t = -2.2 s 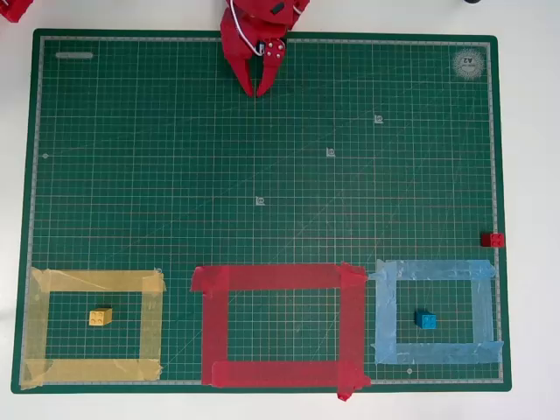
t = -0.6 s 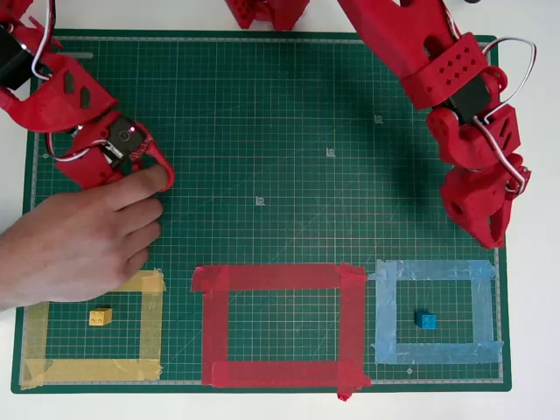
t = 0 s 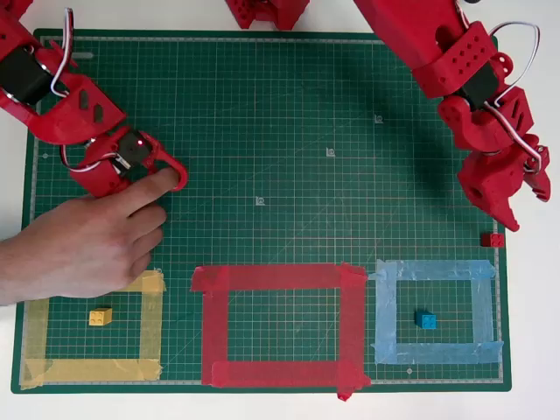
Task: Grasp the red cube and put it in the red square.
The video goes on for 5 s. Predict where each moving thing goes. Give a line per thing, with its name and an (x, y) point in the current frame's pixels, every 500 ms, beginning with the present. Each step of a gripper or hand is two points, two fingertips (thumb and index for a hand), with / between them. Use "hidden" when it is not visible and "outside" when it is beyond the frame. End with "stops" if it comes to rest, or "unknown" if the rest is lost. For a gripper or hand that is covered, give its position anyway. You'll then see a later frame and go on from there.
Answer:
red cube: (493, 240) (493, 240) (493, 240) (493, 240) (493, 240) (493, 240) (493, 240) (492, 241) (488, 241) (361, 273) (282, 296)
human hand: (107, 197)/(174, 177) (116, 213)/(181, 192) (126, 213)/(189, 191) (135, 214)/(196, 190) (141, 216)/(201, 192) (144, 220)/(202, 197) (147, 225)/(204, 202) (144, 226)/(192, 214) (101, 214)/(157, 200) outside outside
gripper: (518, 231)/(545, 206) (481, 249)/(508, 228) (475, 249)/(500, 228) (477, 245)/(500, 223) (478, 248)/(501, 227) (482, 253)/(505, 231) (485, 256)/(507, 234) (486, 256)/(496, 246) (480, 254)/(490, 244) (382, 280)/(401, 274) (271, 303)/(288, 303)

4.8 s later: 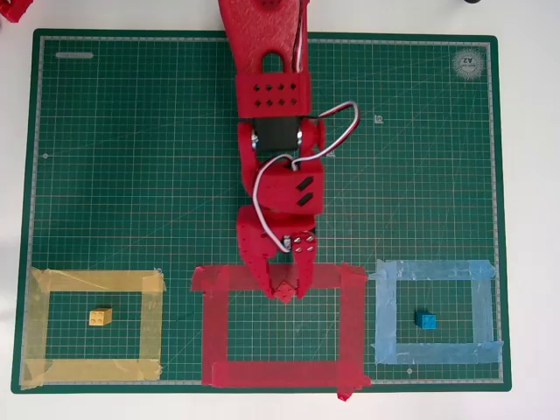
red cube: (284, 291) (279, 302) (273, 313) (269, 314) (265, 316) stops
gripper: (279, 300)/(298, 299) (271, 307)/(287, 306) (264, 320)/(281, 320) (252, 324)/(268, 324) (252, 324)/(269, 324) (242, 320)/(277, 320) (262, 251)/(306, 252) (267, 150)/(269, 150) (262, 119)/(265, 119) (260, 114)/(262, 114) (259, 98)/(261, 98)

